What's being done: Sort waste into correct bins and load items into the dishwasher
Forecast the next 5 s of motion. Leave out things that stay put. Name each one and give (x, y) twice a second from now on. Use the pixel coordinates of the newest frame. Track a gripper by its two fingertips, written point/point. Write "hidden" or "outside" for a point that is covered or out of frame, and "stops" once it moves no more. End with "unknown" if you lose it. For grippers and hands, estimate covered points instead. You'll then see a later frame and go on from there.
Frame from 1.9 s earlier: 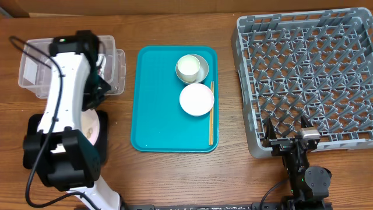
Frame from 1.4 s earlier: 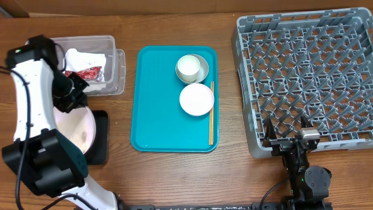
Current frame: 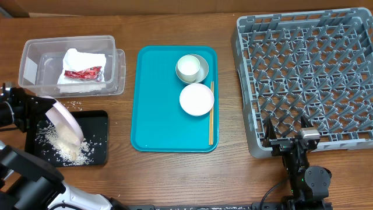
large pale pink plate: (63, 121) (62, 116) (58, 115) (75, 116) (98, 117) (117, 119) (136, 121) (148, 121) stops
robot's left gripper: (55, 101)/(55, 101) (53, 98)/(53, 98) (47, 99)/(47, 98) (55, 103)/(54, 102) (109, 95)/(109, 95) (165, 97)/(165, 97) (171, 113)/(171, 113) (173, 121)/(177, 121) (154, 112)/(160, 111) (63, 106)/(82, 90) (37, 128)/(60, 98)
robot's right gripper: (269, 119)/(301, 116) (269, 119)/(301, 116) (269, 119)/(301, 116) (269, 119)/(301, 116) (269, 119)/(301, 116) (269, 119)/(301, 116) (269, 119)/(301, 116) (269, 119)/(301, 116) (269, 119)/(301, 116) (269, 119)/(301, 116) (246, 133)/(272, 116)

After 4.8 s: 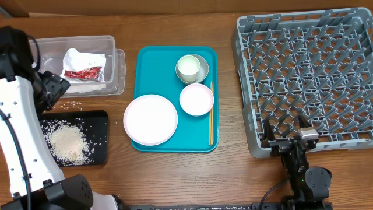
large pale pink plate: (150, 120) (150, 120) (150, 120) (150, 120) (150, 120) (150, 120) (150, 120) (150, 120) (150, 120) (147, 117) (144, 113)
robot's right gripper: (267, 119)/(298, 115) (236, 163)/(248, 133) (271, 140)/(281, 116) (277, 104)/(291, 86) (192, 91)/(213, 86) (157, 127)/(182, 120) (165, 122)/(187, 124) (171, 122)/(187, 127) (167, 133)/(179, 136) (172, 134)/(175, 135) (176, 129)/(176, 129)

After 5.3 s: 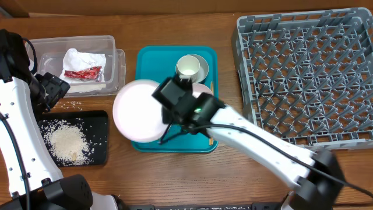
large pale pink plate: (142, 111) (227, 44) (286, 25) (284, 26) (271, 28) hidden (252, 50) hidden hidden (255, 49) (255, 49)
robot's right gripper: (175, 111)/(175, 111) (263, 50)/(263, 50) (336, 28)/(336, 28) (311, 33)/(311, 33) (286, 31)/(298, 32) (242, 34)/(272, 31) (228, 43)/(235, 42) (231, 52)/(235, 51) (255, 43)/(259, 43) (271, 38)/(277, 38) (192, 60)/(213, 54)

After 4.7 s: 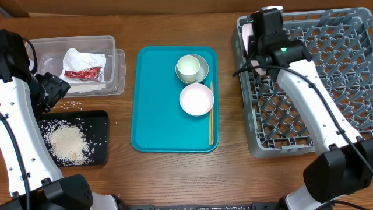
small pale pink bowl: (196, 99) (196, 99) (197, 100) (199, 101) (201, 102) (228, 77) (288, 74) (287, 74) (285, 77) (287, 80) (292, 85)
robot's right gripper: (257, 44)/(265, 44) (172, 76)/(193, 68) (170, 104)/(186, 101) (177, 106)/(187, 105) (185, 108)/(185, 108) (205, 72)/(205, 72) (295, 62)/(295, 62) (290, 66)/(290, 66) (287, 69)/(287, 70) (296, 72)/(296, 73) (305, 69)/(305, 71)

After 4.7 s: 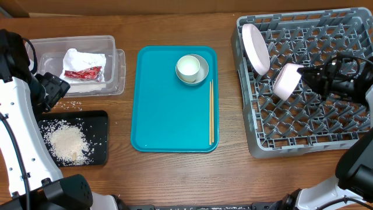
small pale pink bowl: (287, 81) (296, 87) (302, 91) stops
robot's right gripper: (297, 72)/(297, 73) (314, 69)/(314, 71) (323, 71)/(324, 74) (289, 71)/(300, 79) (216, 89)/(231, 90) (206, 112)/(217, 113) (202, 114)/(211, 114) (198, 109)/(207, 110) (203, 107)/(212, 108) (203, 109)/(212, 109) (207, 108)/(210, 108)

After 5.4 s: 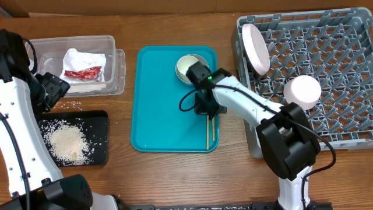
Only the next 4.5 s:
wooden chopstick: (207, 116) (242, 85) (267, 98) (260, 97) (261, 98) (261, 98) (261, 99) (261, 99) (265, 102) (265, 115)
robot's right gripper: (209, 111)/(209, 111) (244, 77)/(244, 77) (264, 88)/(265, 88) (260, 96)/(263, 96) (244, 74)/(271, 74) (258, 71)/(274, 71) (259, 79)/(268, 79) (263, 79)/(264, 79) (266, 79)/(267, 79) (263, 83)/(263, 83)

